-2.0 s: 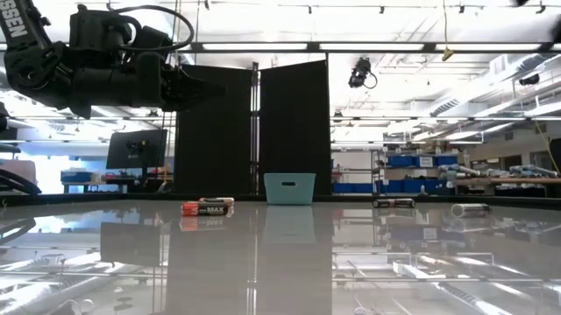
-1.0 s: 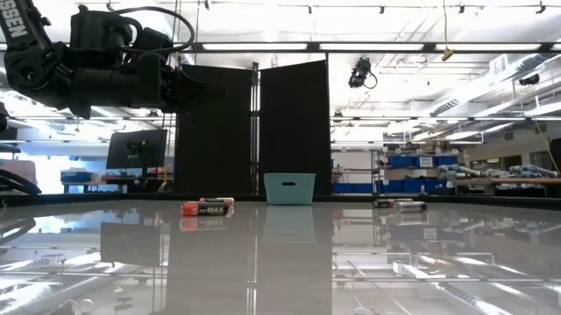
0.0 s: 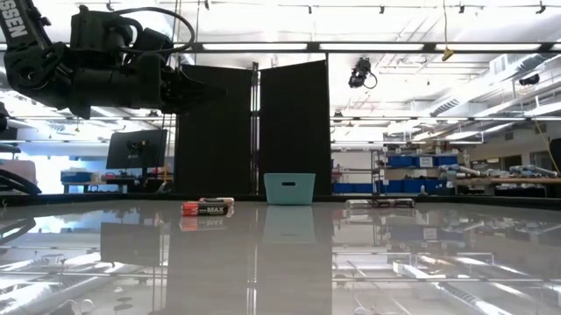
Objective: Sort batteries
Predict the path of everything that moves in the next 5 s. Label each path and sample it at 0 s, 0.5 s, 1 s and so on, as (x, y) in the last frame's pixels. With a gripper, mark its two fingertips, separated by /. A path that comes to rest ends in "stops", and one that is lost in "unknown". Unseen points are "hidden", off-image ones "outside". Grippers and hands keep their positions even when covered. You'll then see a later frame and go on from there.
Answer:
silver battery: (359, 204) (341, 203) (326, 202) (320, 201) stops
copper and black battery: (387, 203) (387, 203) (387, 203) (387, 203) (387, 203) (383, 203) (369, 202) (353, 202) (334, 201) stops
robot's left gripper: (226, 93)/(226, 93) (226, 93)/(226, 93) (226, 93)/(226, 93) (226, 95)/(226, 94) (226, 102)/(226, 102) stops
robot's right gripper: outside outside outside (414, 137)/(412, 138) (394, 187)/(386, 184) (382, 201)/(374, 198) (378, 207)/(375, 206) (363, 195)/(363, 195) (343, 183)/(339, 179) (331, 183)/(328, 180) (340, 199)/(335, 197)

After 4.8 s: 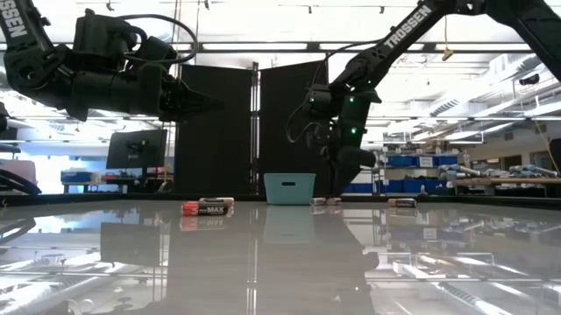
silver battery: (318, 201) (318, 201) (317, 201) (321, 201) (324, 201) (327, 201) stops
copper and black battery: (330, 201) (337, 201) (338, 201) (279, 132) (265, 113) (281, 142) (290, 171) hidden hidden hidden hidden
robot's left gripper: (226, 106)/(225, 106) (225, 107)/(225, 107) (226, 104)/(226, 103) (225, 88)/(225, 88) (236, 67)/(235, 63) (244, 66)/(243, 56) (244, 80)/(243, 70) (244, 87)/(242, 78) (242, 134)/(243, 130) (215, 157)/(218, 154) (216, 188)/(222, 188)
robot's right gripper: (336, 195)/(331, 192) (346, 203)/(342, 202) (350, 202)/(349, 202) (305, 159)/(305, 160) (261, 104)/(262, 106) (290, 153)/(292, 153) (298, 192)/(299, 191) (300, 187)/(301, 186) (298, 125)/(298, 125) (331, 141)/(331, 141) (340, 133)/(340, 133)

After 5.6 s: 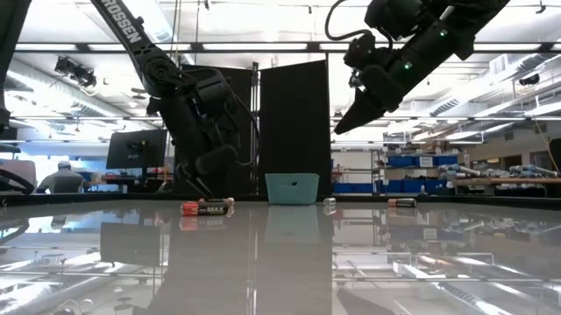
silver and black battery: (216, 202) (219, 193) (215, 141) (168, 86) hidden hidden hidden hidden hidden hidden hidden
robot's left gripper: (215, 208)/(222, 209) (219, 202)/(220, 202) (222, 143)/(221, 143) (150, 86)/(147, 84) outside outside outside outside outside outside outside
robot's right gripper: (337, 131)/(337, 131) (326, 117)/(326, 117) (321, 114)/(321, 114) (291, 135)/(291, 135) stops

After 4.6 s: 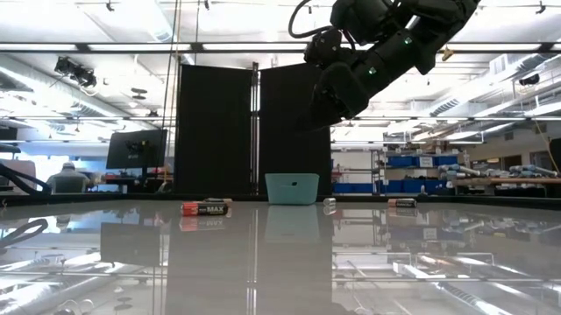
robot's left gripper: outside outside outside (10, 91)/(10, 91) (128, 139)/(128, 139) (192, 155)/(192, 155) (255, 146)/(255, 146) (261, 151)/(261, 151) stops
robot's right gripper: (289, 132)/(289, 132) (289, 132)/(289, 132) (291, 135)/(291, 135) (301, 144)/(301, 144) (319, 147)/(319, 147) (330, 159)/(330, 159) (353, 123)/(354, 123) (342, 151)/(345, 152) (322, 175)/(332, 173) (326, 199)/(338, 193) (328, 204)/(336, 199)

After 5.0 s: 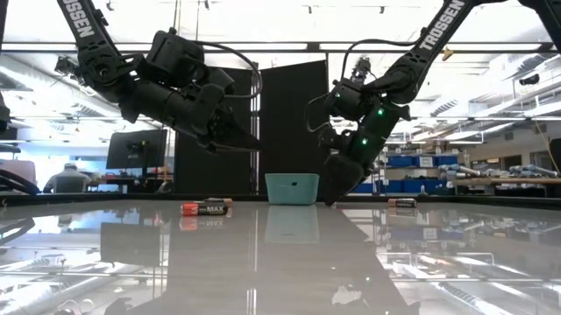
silver battery: (330, 201) (325, 200) (325, 200) (325, 200) (327, 200) (334, 195) (323, 151) (295, 87) (290, 53) (292, 51) (293, 47)
robot's left gripper: (263, 147)/(263, 147) (263, 147)/(263, 147) (263, 148)/(263, 148) (263, 147)/(263, 147) (262, 148)/(262, 148) (262, 148)/(262, 148) (263, 117)/(263, 117) (262, 71)/(260, 67) (284, 47)/(279, 32) (297, 37)/(293, 25) (295, 30)/(293, 26)
robot's right gripper: (328, 204)/(336, 199) (329, 204)/(334, 201) (335, 190)/(338, 186) (324, 192)/(326, 190) (331, 205)/(332, 202) (345, 208)/(345, 207) (340, 169)/(340, 169) (292, 82)/(293, 85) (291, 55)/(292, 59) stops

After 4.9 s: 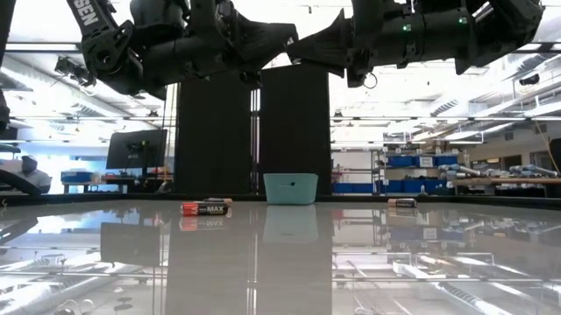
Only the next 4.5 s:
silver battery: (293, 51) (295, 34) (279, 24) (115, 49) hidden hidden hidden hidden hidden hidden
robot's left gripper: (295, 31)/(294, 27) (298, 13)/(296, 9) (288, 10)/(286, 6) (166, 63)/(160, 57) outside outside outside outside outside outside
robot's right gripper: (291, 53)/(292, 56) (292, 39)/(296, 49) (295, 48)/(299, 55) (310, 115)/(310, 115) (311, 116)/(311, 116) (311, 116)/(311, 116) (311, 117)/(311, 117) (312, 118)/(312, 118) (312, 120)/(312, 120) (312, 123)/(312, 123)

